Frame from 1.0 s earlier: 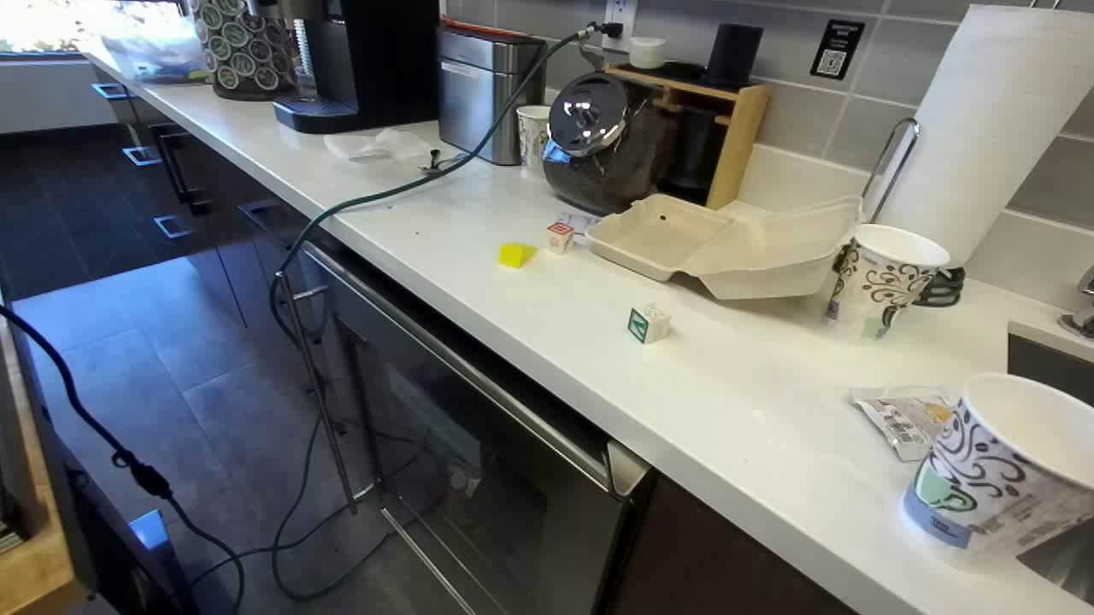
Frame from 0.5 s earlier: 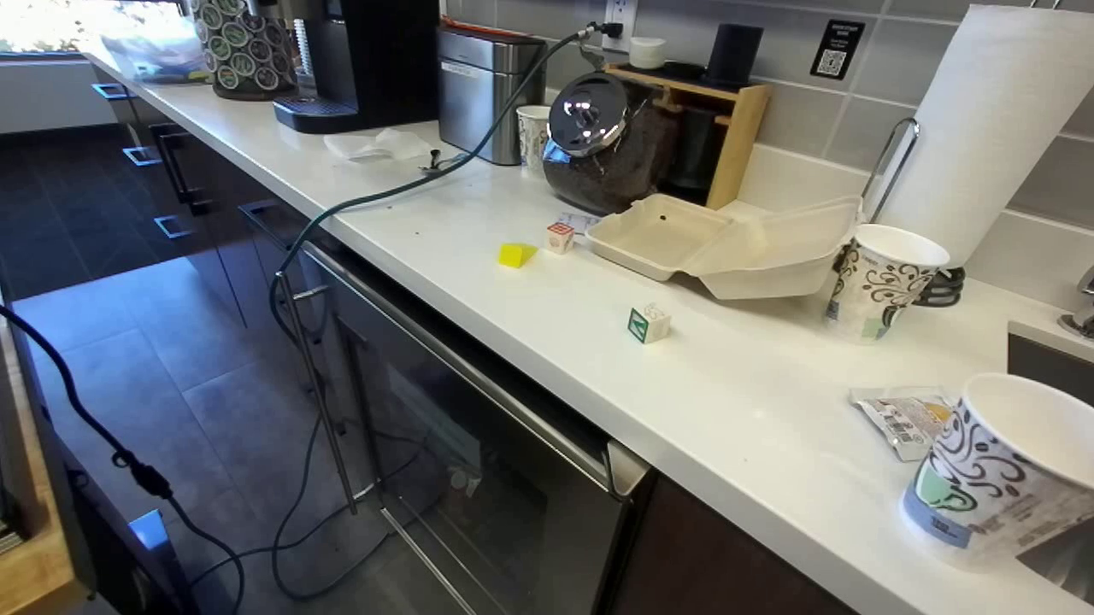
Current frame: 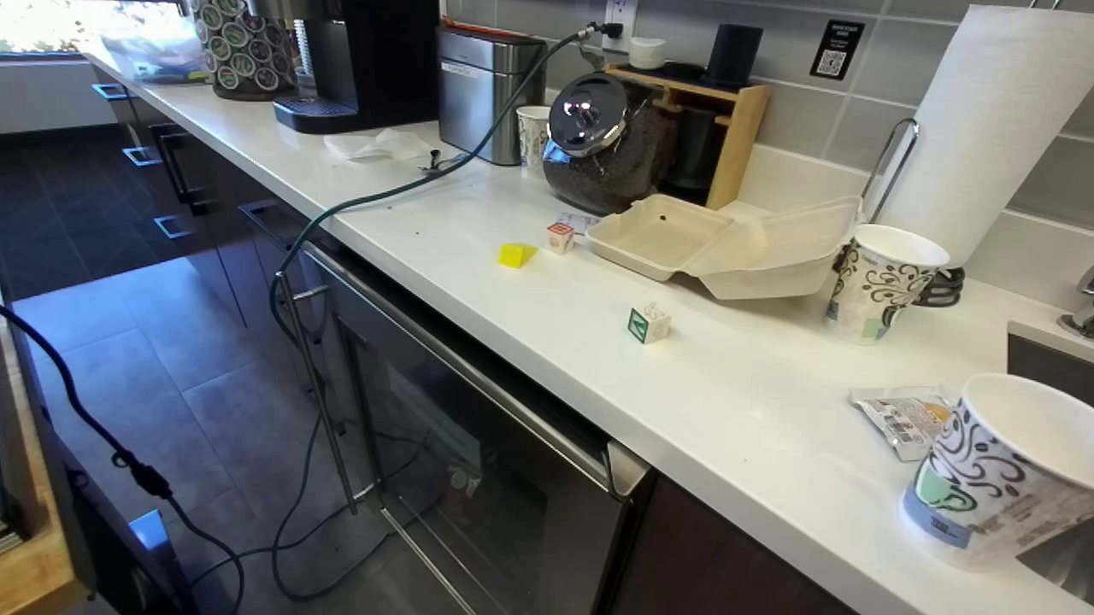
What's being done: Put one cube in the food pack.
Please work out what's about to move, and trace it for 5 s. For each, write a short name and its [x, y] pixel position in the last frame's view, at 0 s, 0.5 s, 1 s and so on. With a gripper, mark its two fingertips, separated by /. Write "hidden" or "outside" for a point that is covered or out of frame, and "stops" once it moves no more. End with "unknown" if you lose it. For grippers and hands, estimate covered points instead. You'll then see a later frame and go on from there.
gripper: outside outside [592, 49]/[546, 65] [598, 60]/[551, 80] [574, 179]/[529, 188] [523, 192]/[481, 181] [539, 192]/[497, 176] [539, 193]/[497, 176] [542, 209]/[501, 192] [560, 224]/[525, 205] [581, 237]/[548, 217]

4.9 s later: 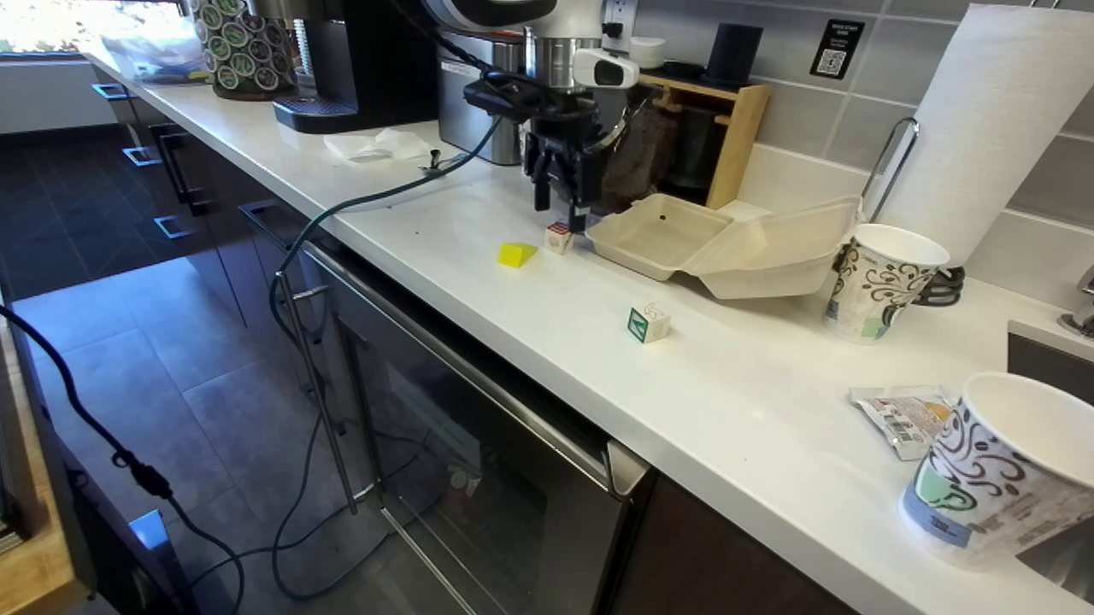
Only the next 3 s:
white cube with red face: [559, 237] [559, 237] [564, 234] [580, 206] [596, 178] [626, 190] [665, 233]
gripper: [578, 232]/[544, 212] [580, 253]/[555, 236] [579, 244]/[568, 237] [597, 169]/[585, 163] [609, 180]/[599, 174] [640, 200]/[632, 193] [672, 201]/[661, 189]

